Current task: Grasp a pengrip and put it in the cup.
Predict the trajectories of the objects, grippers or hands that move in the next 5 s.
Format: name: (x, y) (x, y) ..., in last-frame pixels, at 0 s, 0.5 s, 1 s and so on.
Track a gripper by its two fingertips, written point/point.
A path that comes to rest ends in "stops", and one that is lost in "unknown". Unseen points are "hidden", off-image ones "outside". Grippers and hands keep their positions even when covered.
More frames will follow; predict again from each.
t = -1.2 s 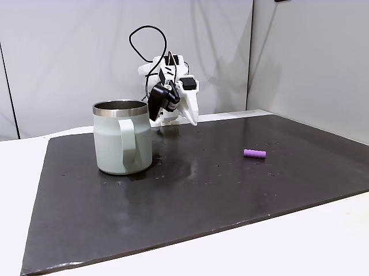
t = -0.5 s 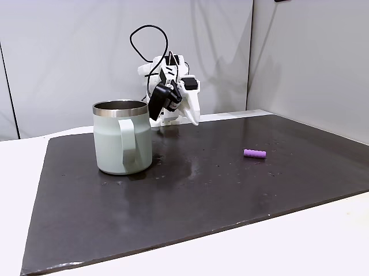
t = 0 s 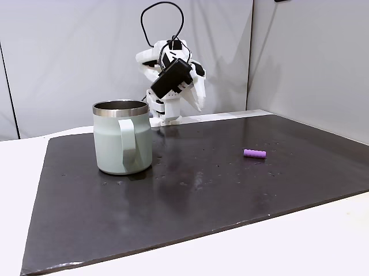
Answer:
purple pen grip: (255, 154) (255, 154) (255, 154) (255, 154) (255, 154) (254, 154) (240, 141) (209, 108) (177, 74) (137, 56) (113, 56)
white robot gripper: (200, 111)/(202, 109) (214, 119)/(218, 116) (227, 126)/(234, 124) (240, 134)/(250, 132) (244, 145)/(252, 142) (250, 157)/(254, 152) (239, 145)/(243, 141) (206, 112)/(212, 108) (173, 79)/(181, 76) (132, 61)/(142, 59) (108, 60)/(117, 59)

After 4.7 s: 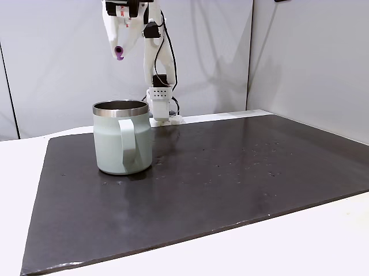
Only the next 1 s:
purple pen grip: (119, 53) (108, 59) (108, 61)
white robot gripper: (114, 57)/(123, 56) (104, 63)/(113, 61) (102, 64)/(115, 63)

